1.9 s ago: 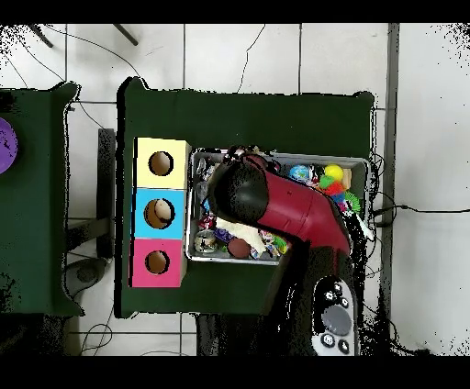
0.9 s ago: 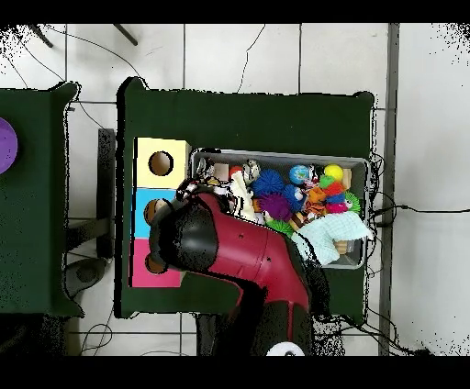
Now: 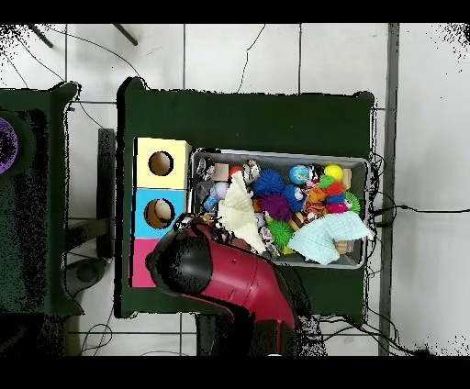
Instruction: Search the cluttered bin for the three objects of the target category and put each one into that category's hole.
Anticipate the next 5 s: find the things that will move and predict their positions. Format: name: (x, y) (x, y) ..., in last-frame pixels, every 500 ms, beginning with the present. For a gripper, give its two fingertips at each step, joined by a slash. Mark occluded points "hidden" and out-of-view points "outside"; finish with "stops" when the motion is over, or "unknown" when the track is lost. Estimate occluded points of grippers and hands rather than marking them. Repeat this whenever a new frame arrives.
small plush lion: (198, 222) (182, 236) (155, 246) (142, 250) (153, 239) (170, 230) (163, 237) (152, 242) (151, 248) (159, 255) (166, 258)
gripper: (207, 220)/(209, 221) (194, 234)/(197, 235) (165, 243)/(168, 243) (142, 251)/(145, 252) (154, 242)/(156, 243) (174, 228)/(176, 229) (173, 234)/(175, 235) (159, 240)/(161, 241) (155, 245)/(157, 246) (162, 253)/(164, 254) (172, 259)/(174, 260)

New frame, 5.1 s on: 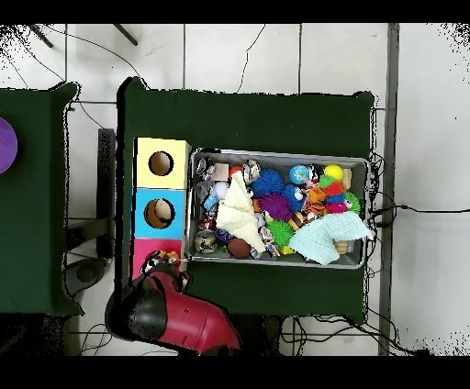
small plush lion: (167, 259) (167, 256) (167, 256) (163, 255) (161, 255) stops
gripper: (173, 260)/(175, 261) (174, 256)/(176, 257) (173, 256)/(175, 257) (167, 254)/(169, 255) (165, 253)/(167, 254) (166, 250)/(168, 251) (168, 245)/(170, 246) (170, 241)/(173, 242) (170, 239)/(172, 240) stops

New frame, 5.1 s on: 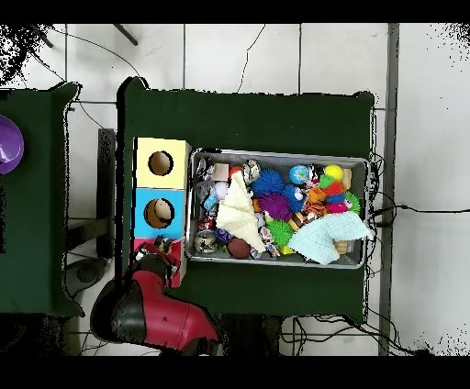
small plush lion: (162, 252) (158, 256) (155, 265) (154, 267) (154, 267) (154, 268) (154, 268) (151, 271) (152, 271) (157, 264) (157, 264)
gripper: (167, 240)/(169, 241) (162, 248)/(164, 249) (160, 265)/(161, 265) (159, 265)/(161, 266) (158, 265)/(160, 266) (157, 264)/(163, 267) (153, 262)/(166, 269) (149, 270)/(163, 277) (138, 301)/(152, 308) (135, 298)/(150, 305) (139, 293)/(151, 300)

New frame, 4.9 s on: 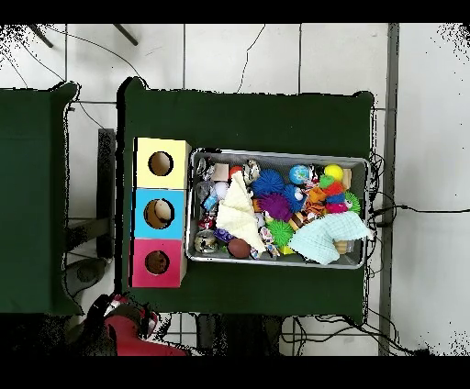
gripper: (136, 295)/(152, 302) (157, 285)/(157, 285) (207, 251)/(207, 251) (223, 229)/(223, 229) (223, 221)/(223, 221) (227, 214)/(227, 214) (249, 201)/(249, 201) (264, 193)/(264, 193) (270, 174)/(270, 174) (273, 157)/(273, 157) (276, 150)/(276, 150)

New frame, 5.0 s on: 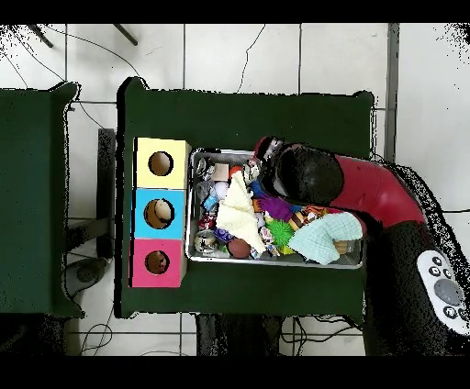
gripper: (277, 149)/(277, 149) (287, 142)/(287, 142) (303, 139)/(303, 139) (300, 134)/(300, 134) (301, 137)/(301, 137) (317, 147)/(317, 147) (336, 153)/(336, 153) (332, 162)/(332, 162) (325, 165)/(325, 165) (312, 169)/(326, 173) (302, 168)/(318, 172)

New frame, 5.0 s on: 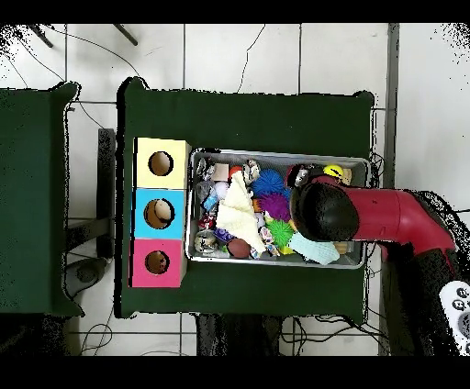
gripper: (303, 168)/(319, 172) (290, 170)/(306, 175) (289, 171)/(304, 177) (294, 177)/(308, 184) (305, 184)/(318, 192) (303, 189)/(315, 196) (295, 193)/(307, 200) (295, 195)/(307, 202) (312, 198)/(324, 206) (318, 201)/(330, 209) (310, 205)/(322, 213)

